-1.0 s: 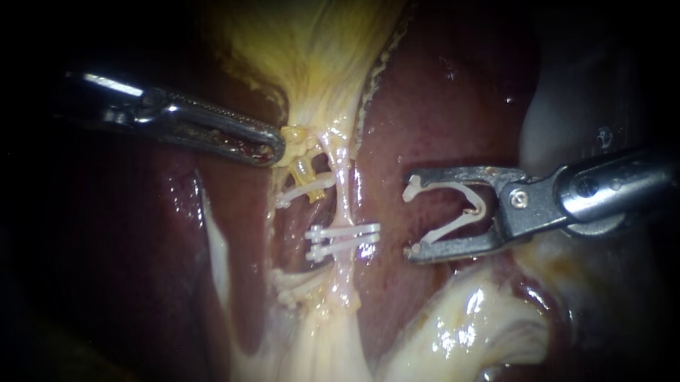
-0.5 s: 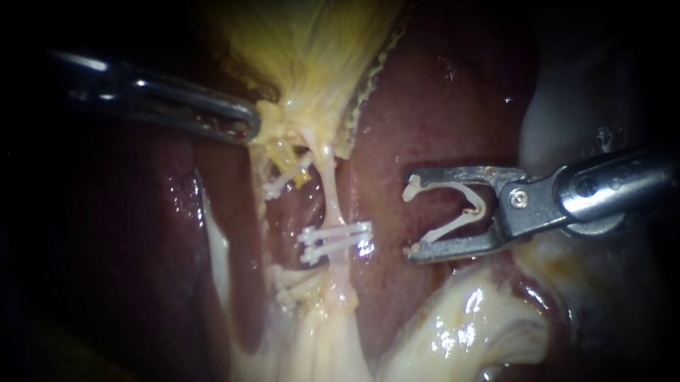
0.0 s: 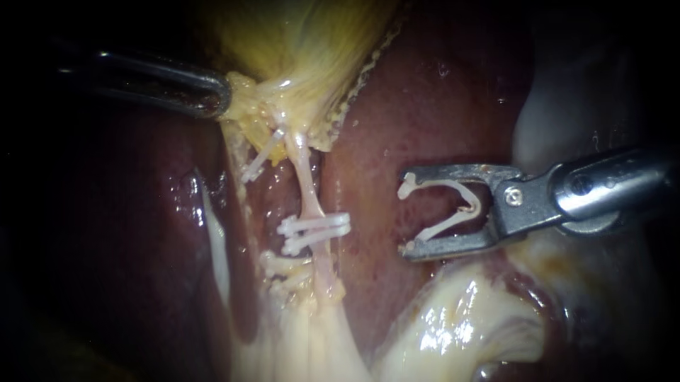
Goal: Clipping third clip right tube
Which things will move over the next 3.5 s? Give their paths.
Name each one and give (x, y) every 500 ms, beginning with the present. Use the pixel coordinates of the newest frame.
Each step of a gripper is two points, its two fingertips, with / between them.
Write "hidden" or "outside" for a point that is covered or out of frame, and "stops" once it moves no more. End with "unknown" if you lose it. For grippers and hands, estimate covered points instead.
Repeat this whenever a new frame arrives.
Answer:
white surgical clip: (443, 208) (405, 203) (382, 192) (358, 185) (333, 191) (316, 183) stops
right gripper: (403, 174)/(402, 253) (369, 176)/(356, 241) (347, 167)/(335, 225) (325, 161)/(312, 215) (300, 166)/(286, 225) (283, 163)/(271, 211) (276, 169)/(270, 207) (272, 188)/(270, 212)

